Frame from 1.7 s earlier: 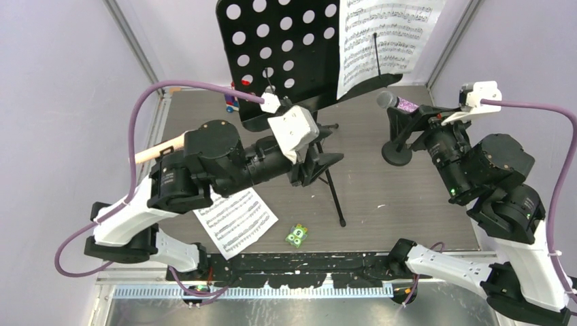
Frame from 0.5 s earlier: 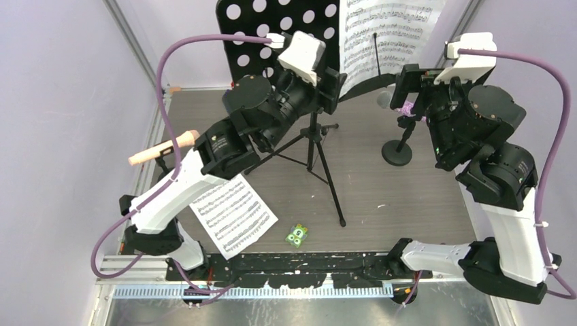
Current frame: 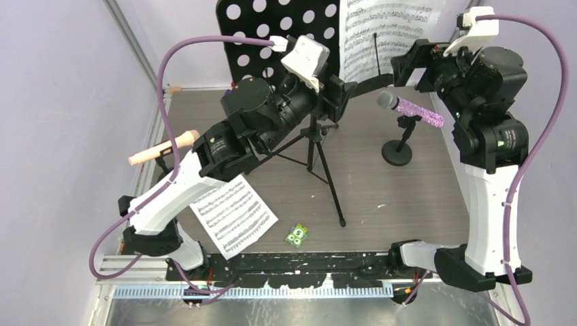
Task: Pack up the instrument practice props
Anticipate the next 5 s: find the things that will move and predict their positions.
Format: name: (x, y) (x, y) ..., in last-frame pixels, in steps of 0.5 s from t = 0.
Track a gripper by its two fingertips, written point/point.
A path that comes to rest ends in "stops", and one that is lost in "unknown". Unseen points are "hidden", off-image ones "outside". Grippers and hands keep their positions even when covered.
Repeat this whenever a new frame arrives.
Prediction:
white sheet music page: (386, 36) (386, 36) (387, 36) (388, 36) (389, 35) (389, 34) (390, 34) (367, 40) (236, 63) (163, 97) (203, 149)
black perforated music stand: (313, 79) (313, 79) (313, 79) (313, 79) (313, 79) (313, 79) (314, 79) (325, 76) stops
robot's left gripper: (328, 63)/(356, 80) (328, 57)/(355, 71) (347, 59)/(363, 68) (354, 60)/(354, 60) (356, 61)/(357, 61) (357, 61)/(358, 62) (358, 61)/(358, 62) (342, 60)/(342, 60) (261, 79)/(261, 79) (169, 156)/(170, 156) (210, 188)/(210, 188)
robot's right gripper: (393, 59)/(429, 56) (391, 78)/(424, 73) (390, 91)/(422, 86) (384, 86)/(408, 82) (373, 68)/(396, 62) (371, 62)/(378, 59) (377, 60)/(378, 60) (389, 67)/(389, 67) stops

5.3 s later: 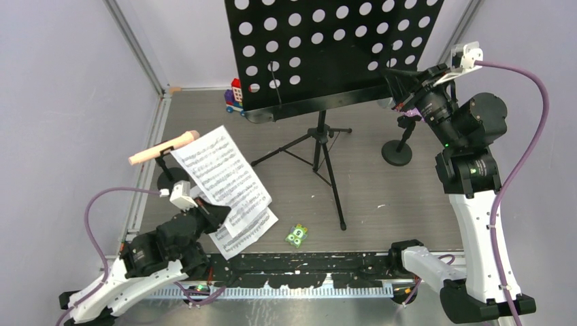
white sheet music page: (224, 178) (230, 185) (237, 191) (242, 195) stops
robot's left gripper: (229, 206)/(229, 206) (225, 211)/(227, 210) (211, 212)/(222, 205) (207, 188)/(226, 186) (250, 170)/(270, 184) (296, 161)/(316, 176) (314, 128)/(335, 140) (317, 114)/(335, 122) (314, 114)/(330, 118) (325, 107)/(336, 110) (327, 104)/(334, 105)
robot's right gripper: (388, 70)/(388, 69) (386, 71)/(387, 71) (378, 75)/(385, 72) (375, 84)/(393, 78) (394, 117)/(414, 113) (373, 157)/(386, 162) (371, 169)/(383, 173) (369, 173)/(382, 176) (368, 175)/(381, 179) stops

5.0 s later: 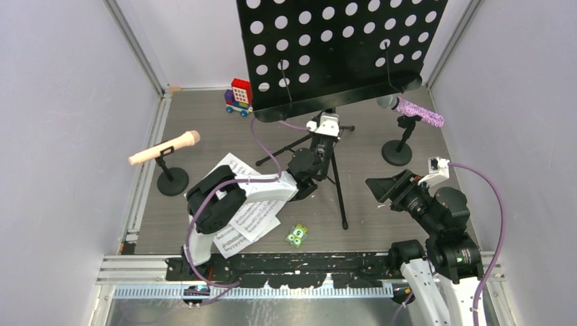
black perforated music stand: (334, 73) (318, 71) (315, 73) (322, 77) stops
robot's left gripper: (327, 104)/(334, 105) (311, 101)/(317, 104) (313, 104)/(317, 108) (321, 110)/(324, 114) stops
robot's right gripper: (367, 179)/(380, 184) (367, 178)/(380, 182) (348, 153)/(355, 161) (322, 138)/(328, 146) (322, 131)/(327, 139) (315, 129)/(318, 137) (315, 131)/(316, 135) (317, 132)/(319, 133) (313, 130)/(323, 133) (319, 127)/(320, 142) (313, 130)/(312, 138)

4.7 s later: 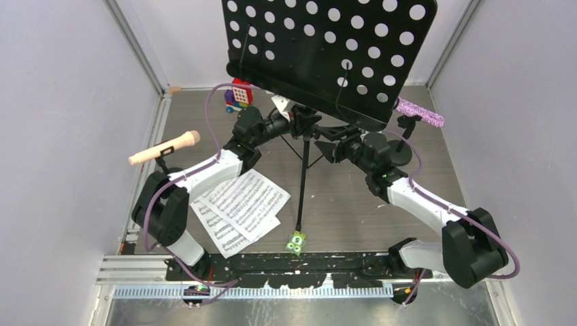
robot's right gripper: (316, 129)/(315, 142) (313, 131)/(312, 138) (313, 131)/(315, 136) (312, 131)/(316, 132) (317, 136)/(322, 134) (333, 135)/(348, 134) (336, 144)/(345, 154) (328, 132)/(328, 145) (323, 129)/(320, 140) (323, 132)/(320, 139) (321, 133)/(320, 139)

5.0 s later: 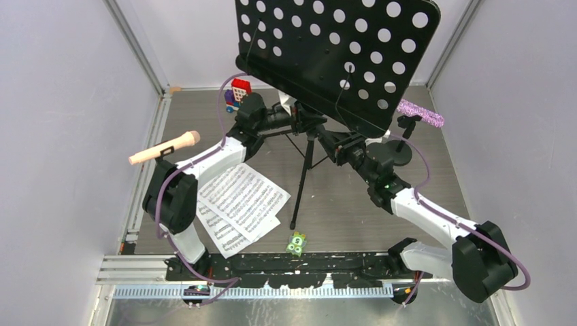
robot's right gripper: (320, 133)/(320, 139) (318, 134)/(323, 135) (319, 139)/(325, 135) (321, 143)/(325, 135) (317, 159)/(339, 142) (328, 140)/(330, 156) (329, 128)/(323, 146) (327, 133)/(324, 144) (325, 134)/(323, 141) (321, 131)/(323, 136) (316, 134)/(322, 131)

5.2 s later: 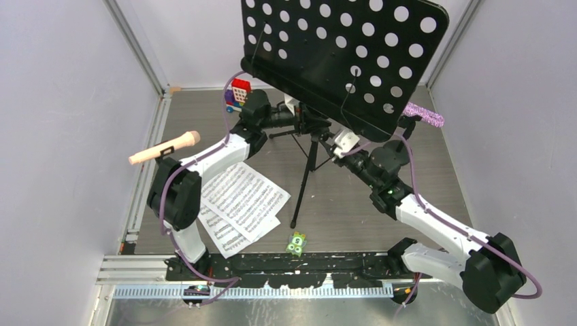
robot's right gripper: (319, 140)/(325, 134) (317, 157)/(327, 141) (342, 143)/(361, 146) (339, 141)/(336, 162) (334, 132)/(328, 149) (327, 136)/(324, 143) (326, 138)/(326, 141) (325, 129)/(326, 129) (350, 134)/(360, 135) (329, 157)/(344, 152) (307, 162)/(319, 157)

